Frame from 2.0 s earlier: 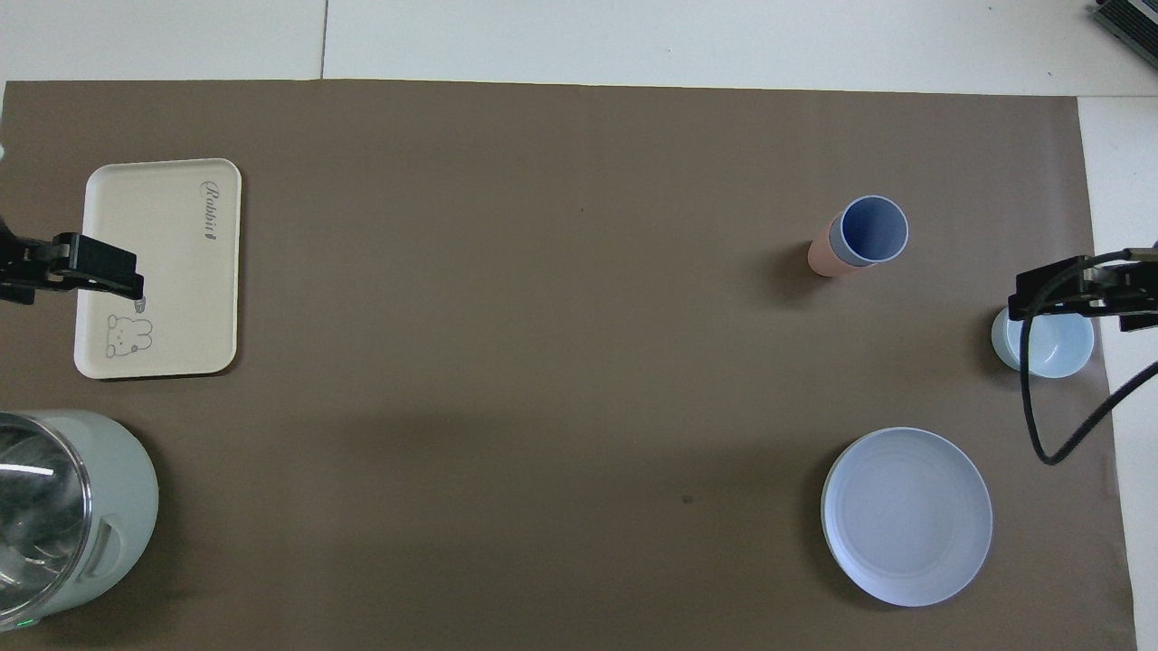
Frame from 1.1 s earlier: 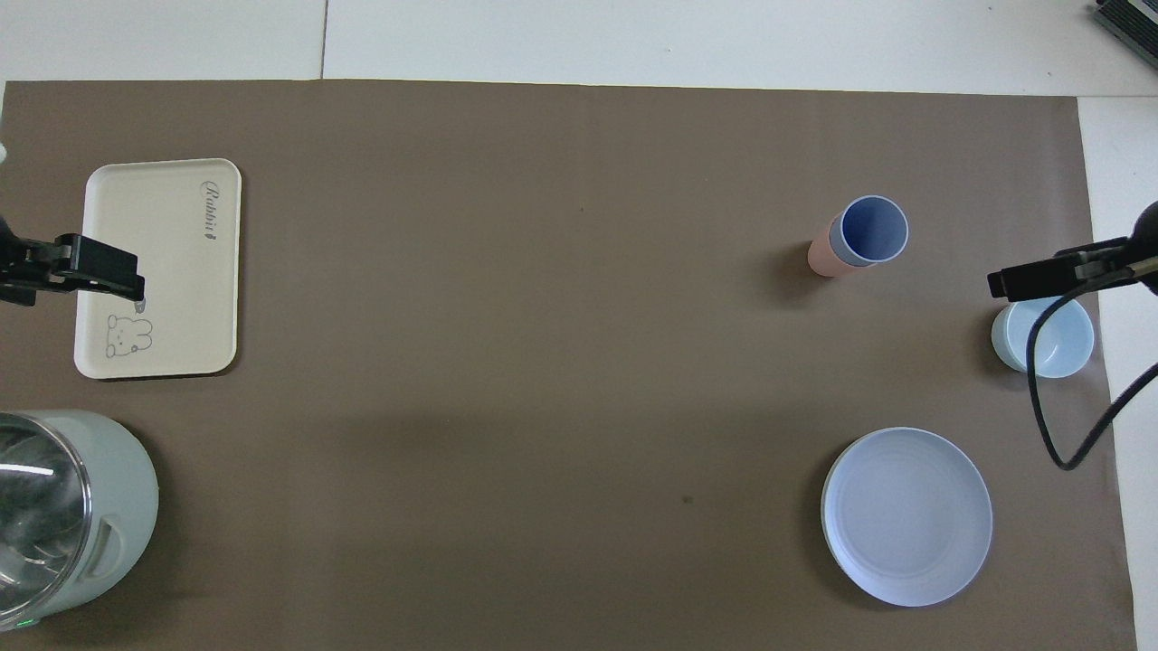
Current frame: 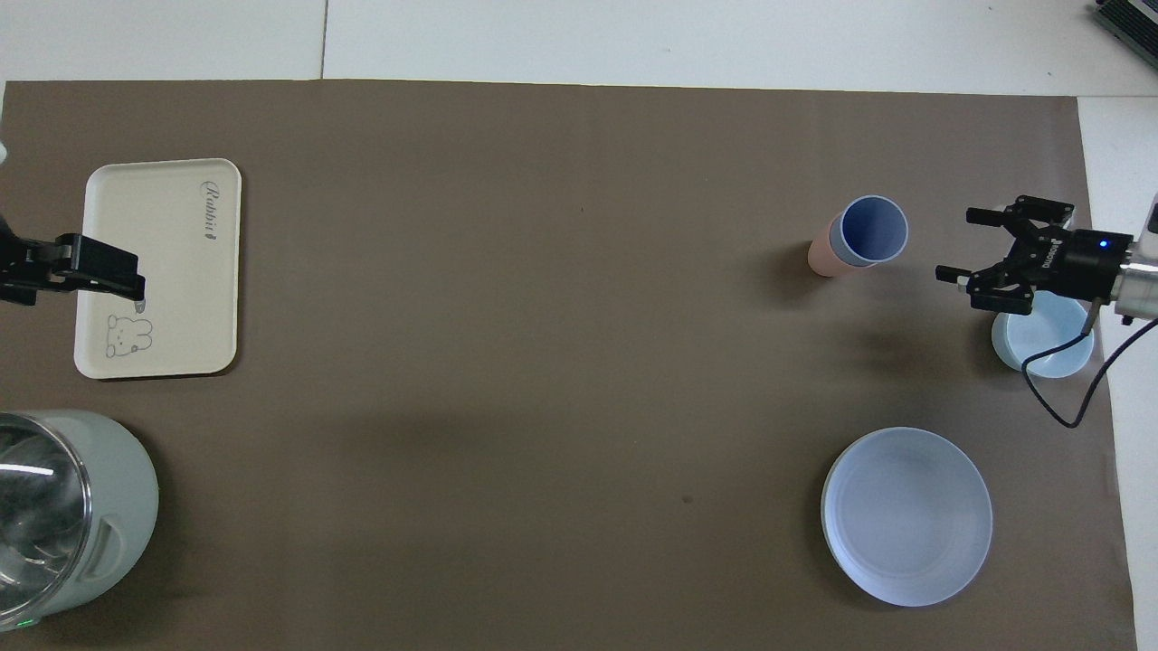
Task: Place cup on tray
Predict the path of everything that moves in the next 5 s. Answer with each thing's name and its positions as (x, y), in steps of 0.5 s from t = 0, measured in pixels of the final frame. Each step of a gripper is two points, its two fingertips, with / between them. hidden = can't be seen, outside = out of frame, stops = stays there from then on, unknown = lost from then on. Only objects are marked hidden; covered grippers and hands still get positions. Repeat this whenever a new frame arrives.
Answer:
blue cup: (861, 235) (861, 235) (861, 235) (861, 235) (858, 237) (858, 237) (858, 235) (866, 216) (846, 196) (774, 189) (741, 202)
pink cup: (850, 242) (850, 242) (850, 242) (850, 242) (847, 244) (847, 244) (848, 243) (861, 224) (848, 205) (787, 201) (767, 219)
robot's left gripper: (132, 287)/(29, 293) (133, 287)/(30, 293) (141, 288)/(38, 292) (142, 288)/(39, 292) (139, 288)/(36, 293) (140, 288)/(37, 293) (141, 288)/(38, 293) (143, 288)/(40, 292) (235, 255)/(141, 263) (436, 195)/(364, 233) (604, 164)/(547, 214)
robot's right gripper: (964, 215)/(936, 268) (916, 221)/(893, 274) (885, 224)/(862, 277) (870, 226)/(845, 277) (857, 226)/(831, 277) (860, 220)/(832, 271) (847, 218)/(819, 266) (855, 201)/(827, 246) (845, 173)/(814, 230) (792, 169)/(756, 230) (765, 189)/(731, 258)

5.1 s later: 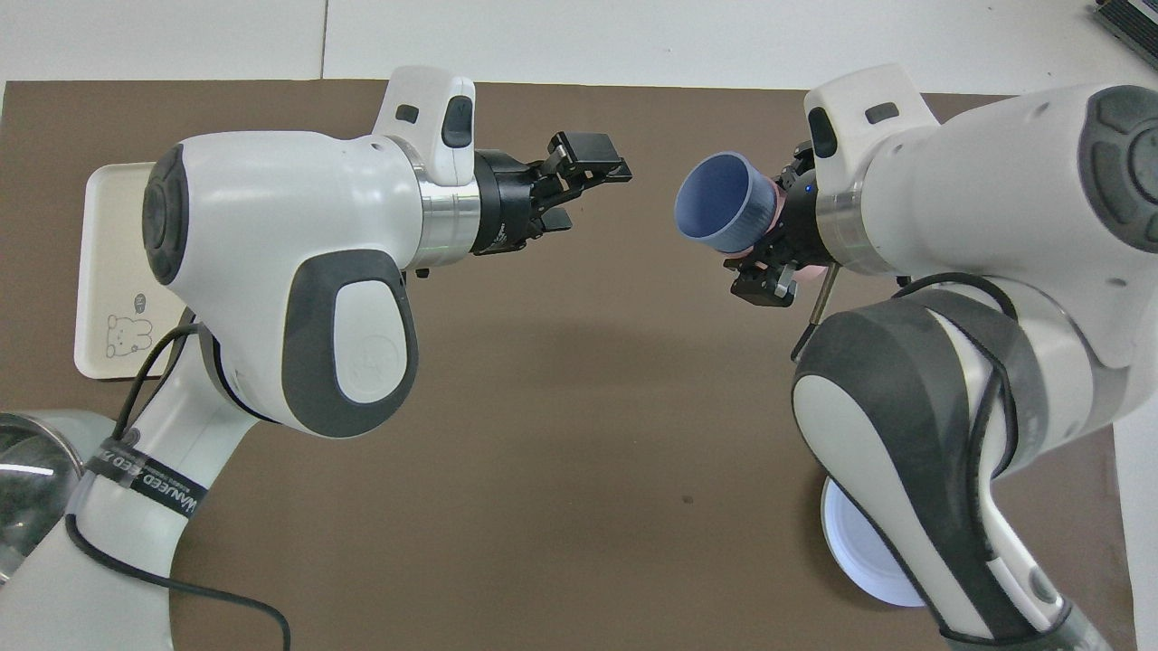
blue cup: (738, 206) (719, 209) (705, 211) (688, 204) (661, 195) (455, 143) (201, 164) (55, 234) (110, 259) (139, 255) (141, 248)
pink cup: (767, 224) (748, 226) (735, 228) (735, 229) (735, 231) (755, 207) (810, 158) (844, 158) (842, 188) (843, 200) (843, 201)
robot's left gripper: (620, 165)/(566, 212) (663, 192)/(614, 230) (683, 223)/(655, 242) (664, 226)/(655, 231) (622, 210)/(616, 213) (398, 130)/(393, 132) (126, 154)/(121, 155) outside (63, 250)/(59, 250) (98, 242)/(93, 242) (98, 223)/(43, 224)
robot's right gripper: (770, 189)/(736, 260) (757, 191)/(722, 262) (741, 194)/(705, 264) (740, 197)/(705, 266) (735, 199)/(699, 267) (765, 182)/(726, 249) (823, 124)/(778, 176) (854, 128)/(816, 167) (850, 163)/(817, 200) (852, 176)/(818, 216) (857, 167)/(819, 213)

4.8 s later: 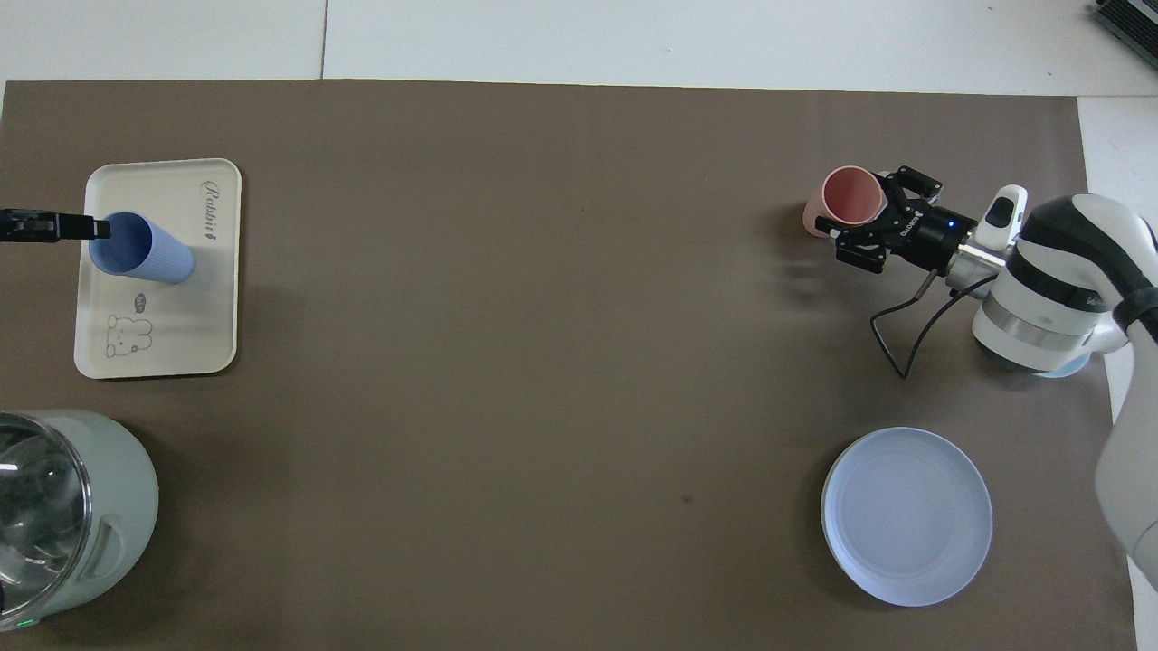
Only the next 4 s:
robot's left gripper: (98, 227)/(59, 227) (106, 225)/(24, 224) (102, 279)/outside (135, 313)/(26, 305) (146, 289)/(41, 286) (160, 293)/(59, 289) (168, 292)/(69, 288) (161, 286)/(59, 279) (145, 301)/(38, 293)
robot's right gripper: (855, 173)/(818, 218) (880, 141)/(838, 191) (931, 136)/(886, 190) (945, 189)/(884, 236) (1047, 253)/(958, 269) (1114, 322)/(1011, 311) (1150, 329)/(1040, 320) (1143, 331)/(1033, 322) (1139, 332)/(1031, 323)

